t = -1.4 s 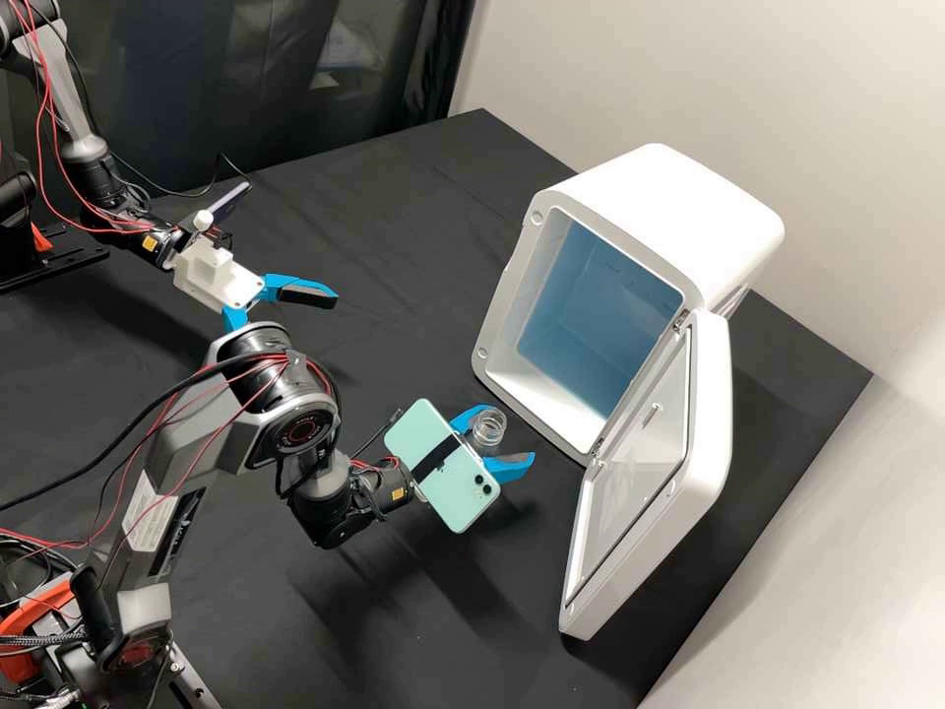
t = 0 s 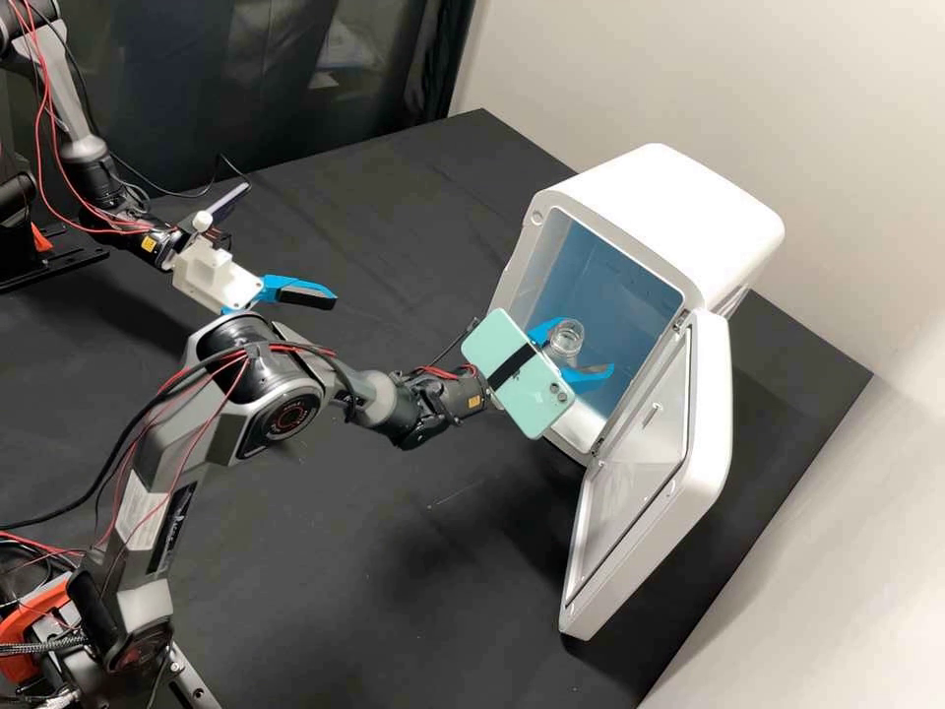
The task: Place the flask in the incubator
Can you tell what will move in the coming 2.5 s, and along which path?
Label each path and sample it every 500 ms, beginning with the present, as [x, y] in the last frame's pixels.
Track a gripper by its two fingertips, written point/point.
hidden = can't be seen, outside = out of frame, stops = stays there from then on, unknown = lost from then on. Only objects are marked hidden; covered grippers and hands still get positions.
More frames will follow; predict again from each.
clear glass flask: [551, 372] [568, 359] [581, 349] [583, 349] [572, 360] [569, 364]
robot's right gripper: [603, 374]/[571, 334] [611, 362]/[580, 324] [632, 361]/[602, 325] [634, 360]/[605, 325] [617, 365]/[588, 334] [612, 370]/[583, 340]

